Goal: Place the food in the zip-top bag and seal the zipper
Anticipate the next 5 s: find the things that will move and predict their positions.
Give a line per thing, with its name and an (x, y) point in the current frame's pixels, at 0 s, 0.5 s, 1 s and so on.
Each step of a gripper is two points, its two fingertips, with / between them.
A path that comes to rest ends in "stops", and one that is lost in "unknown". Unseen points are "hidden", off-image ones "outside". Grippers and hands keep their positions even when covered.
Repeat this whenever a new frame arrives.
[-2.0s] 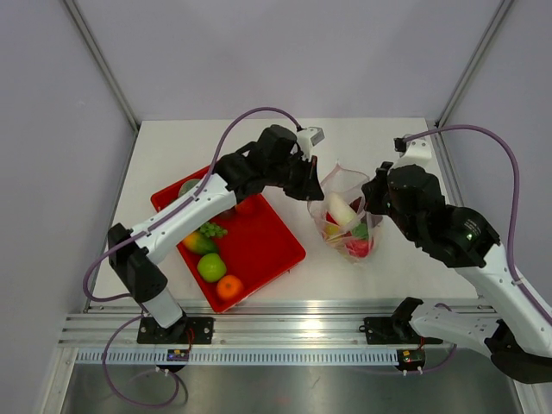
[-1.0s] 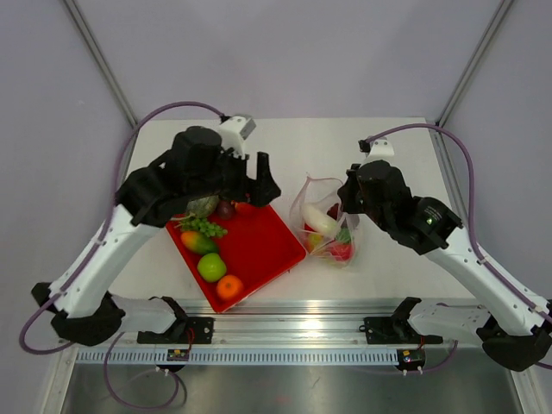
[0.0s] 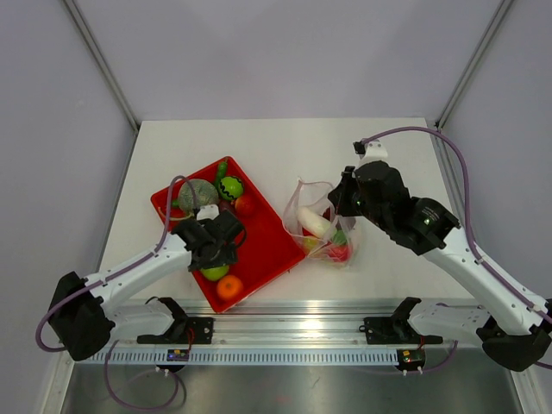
green apple: (214, 267) (226, 259) (236, 250) (247, 235) (257, 222) (258, 224) (260, 227) (259, 227) (258, 228) (256, 228) (256, 185)
robot's left gripper: (201, 265)/(227, 260) (214, 260)/(241, 256) (219, 258)/(248, 254) (225, 251)/(254, 248) (227, 238)/(255, 238) (241, 231)/(269, 234) (247, 219)/(274, 223) (246, 221)/(273, 225) (247, 221)/(274, 226) (244, 225)/(268, 229) (244, 183)/(271, 185)

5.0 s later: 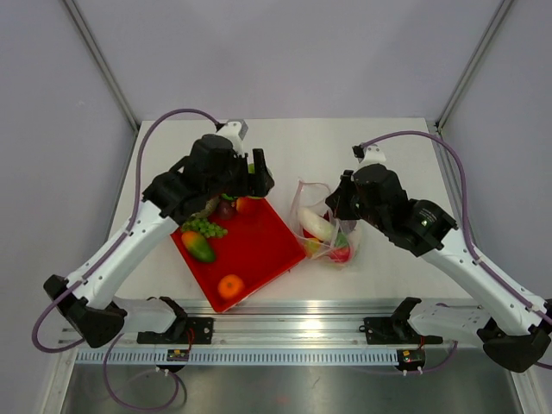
green apple: (256, 182) (292, 200) (309, 225) (306, 230) (304, 229) (316, 223) (321, 229) stops
clear zip-top bag with toy food: (324, 225) (322, 226) (320, 227) (319, 227) (318, 227) (326, 214) (312, 216) (315, 214) stops
robot's left gripper: (246, 181)/(273, 183) (287, 197)/(307, 201) (296, 210)/(320, 213) (283, 195)/(304, 201) (280, 216)/(288, 217) (302, 204)/(302, 204) (315, 200)/(315, 200) (319, 197)/(319, 197) (319, 196)/(319, 196) (315, 193)/(315, 193) (306, 192)/(324, 188)
robot's right gripper: (328, 200)/(328, 200) (323, 200)/(323, 200) (326, 199)/(326, 199) (327, 199)/(327, 199) (328, 200)/(328, 200) (349, 177)/(349, 177) (327, 209)/(327, 209) (313, 206)/(315, 206) (301, 208)/(320, 207) (305, 209)/(319, 207) (316, 207)/(316, 207)

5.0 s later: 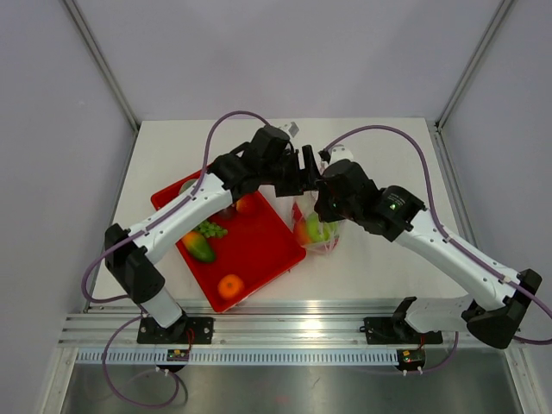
green apple: (321, 227) (335, 233) (336, 226) (335, 234) (333, 237) (333, 237) (336, 237) (340, 237) (339, 230) stops
clear zip-top bag with toy food: (317, 214) (321, 218) (323, 218) (323, 223) stops
robot's left gripper: (303, 191)/(325, 186) (267, 156)/(290, 155) (279, 178)/(286, 203) (282, 179)/(281, 199) (296, 181)/(295, 199) (308, 185)/(306, 200) (306, 198)/(305, 201) (305, 199)/(305, 201) (304, 197)/(303, 198) (303, 198)/(303, 199) (301, 197)/(300, 209)
robot's right gripper: (317, 207)/(317, 207) (330, 213)/(330, 213) (331, 206)/(331, 206) (328, 215)/(328, 215) (326, 219)/(326, 219) (326, 221)/(326, 221) (329, 220)/(329, 220) (326, 212)/(332, 201) (303, 195)/(311, 183) (299, 194)/(302, 190) (304, 194)/(304, 194)

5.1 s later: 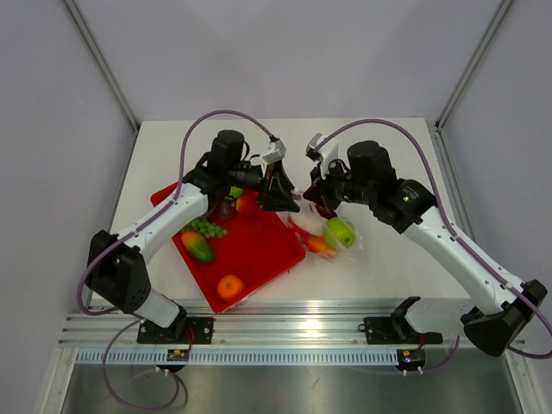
green apple: (339, 233) (339, 234) (338, 235) (337, 235) (337, 236) (337, 238) (336, 240) (335, 242) (333, 231) (319, 210) (318, 207)
clear zip-top bag with toy food: (323, 228) (323, 228) (323, 228) (323, 229) (323, 229) (323, 230) (321, 232) (321, 233) (317, 224) (302, 203) (301, 198)
robot's left gripper: (301, 198)/(300, 208) (301, 201)/(301, 201) (301, 201)/(301, 201) (300, 202)/(300, 202) (299, 203)/(299, 203) (299, 204)/(299, 204) (299, 204)/(299, 204) (298, 205)/(298, 205) (299, 190)/(299, 190) (284, 163)/(284, 163) (257, 131)/(257, 131)
robot's right gripper: (305, 194)/(305, 194) (305, 194)/(305, 194) (295, 196)/(299, 190) (293, 197)/(297, 190) (291, 199)/(297, 189) (290, 193)/(296, 183) (288, 204)/(294, 193) (292, 199)/(293, 198) (302, 195)/(303, 194) (317, 202)/(318, 201) (335, 219)/(336, 219)

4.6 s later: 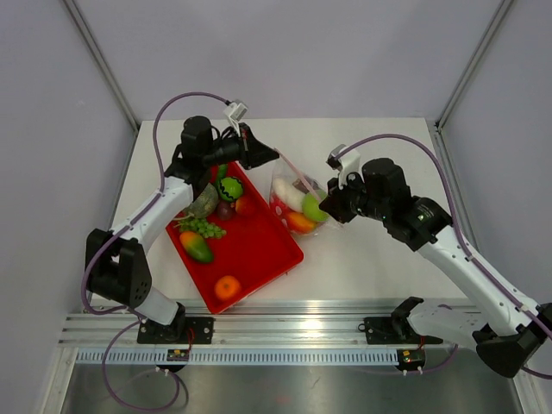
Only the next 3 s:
green apple: (317, 205) (318, 208) (320, 204) (342, 178) (367, 178) (340, 207) (307, 235)
clear zip-top bag with toy food: (299, 198) (301, 198) (301, 196) (323, 184) (368, 187) (356, 207) (333, 227)
robot's left gripper: (277, 153)/(277, 153) (253, 127)/(253, 127) (253, 126)/(253, 126) (254, 124)/(254, 124) (251, 123)/(251, 123) (244, 128)/(257, 126) (218, 145)/(242, 146)
robot's right gripper: (321, 205)/(323, 204) (337, 224)/(338, 223) (339, 214)/(341, 213) (364, 169)/(365, 168) (376, 154)/(378, 153) (339, 193)/(367, 182) (368, 179)/(401, 184)

